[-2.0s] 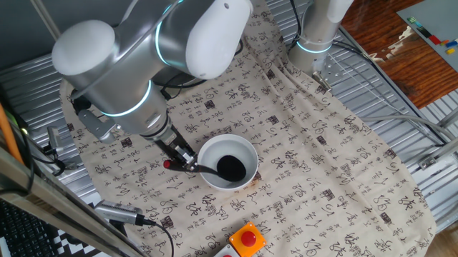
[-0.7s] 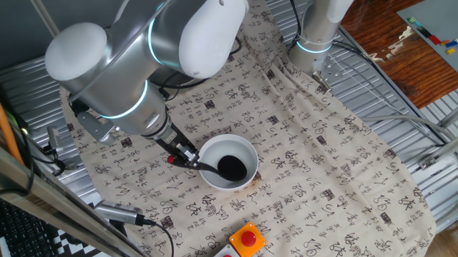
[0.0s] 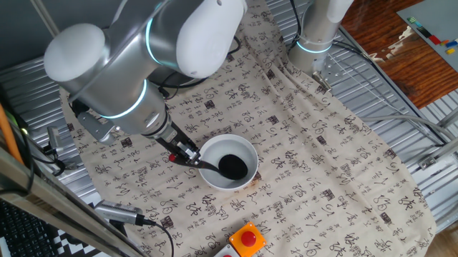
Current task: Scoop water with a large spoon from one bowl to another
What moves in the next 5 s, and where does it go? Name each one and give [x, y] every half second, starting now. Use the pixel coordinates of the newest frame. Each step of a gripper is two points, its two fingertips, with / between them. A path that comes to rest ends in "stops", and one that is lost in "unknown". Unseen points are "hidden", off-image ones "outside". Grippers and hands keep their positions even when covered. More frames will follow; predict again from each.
gripper: [197, 160]/[192, 156] [197, 157]/[193, 153] [199, 156]/[194, 152] [199, 156]/[194, 152] [196, 154]/[196, 154] [196, 154]/[196, 154] [195, 155]/[195, 155] [199, 158]/[192, 151] [203, 160]/[188, 147] stops

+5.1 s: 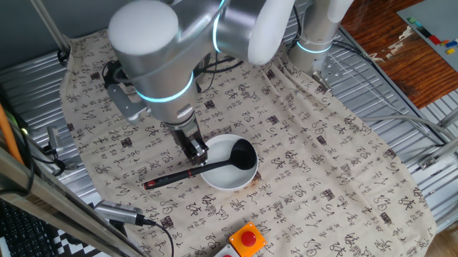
gripper: [201, 162]/[189, 148] [195, 160]/[186, 148] [187, 166]/[175, 150] [186, 165]/[176, 150] [186, 165]/[177, 149] [182, 173]/[175, 157] [182, 179]/[175, 163] [183, 179]/[175, 162] [181, 178]/[173, 163] [179, 184]/[171, 168] [179, 189]/[171, 173]

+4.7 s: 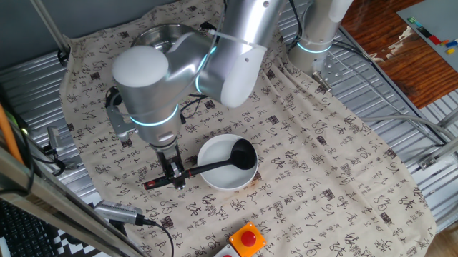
gripper: [180, 185]/[172, 169] [180, 188]/[172, 174] [180, 187]/[174, 173] [180, 187]/[173, 174] [180, 187]/[174, 174] [180, 187]/[174, 174] [182, 184]/[176, 174] [182, 184]/[176, 174] [184, 182]/[178, 172] stops

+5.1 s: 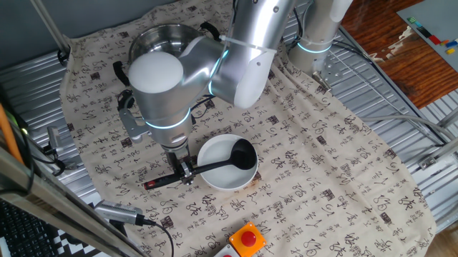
black ladle with red accents: [210, 166] [210, 166] [210, 166] [210, 165] [209, 165] [208, 164] [207, 165] [204, 166] [199, 168] stops
gripper: [187, 181]/[181, 171] [187, 181]/[182, 171] [188, 181]/[183, 171] [187, 181]/[183, 173] [186, 180]/[183, 174] [185, 181]/[182, 175] [184, 180]/[182, 175] [180, 183]/[177, 178] [175, 186]/[172, 181] stops

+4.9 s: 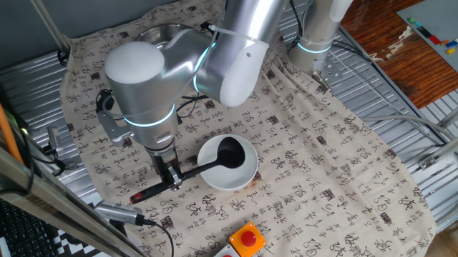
black ladle with red accents: [196, 169] [197, 171] [195, 176] stops

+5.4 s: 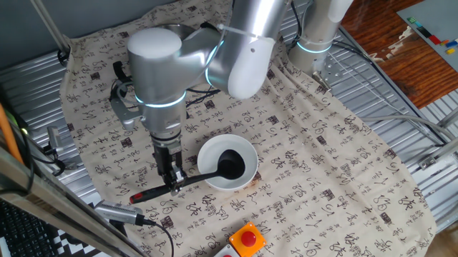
black ladle with red accents: [196, 177] [198, 177] [198, 177] [198, 177] [198, 177] [199, 178] [201, 178] [202, 178] [203, 178] stops
gripper: [175, 192]/[172, 188] [177, 192]/[174, 188] [177, 192]/[174, 188] [177, 192]/[174, 188] [178, 193]/[175, 189] [180, 194]/[177, 189] [180, 195]/[177, 190] [181, 195]/[178, 190] [183, 194]/[180, 189] [184, 192]/[181, 188] [186, 191]/[182, 187]

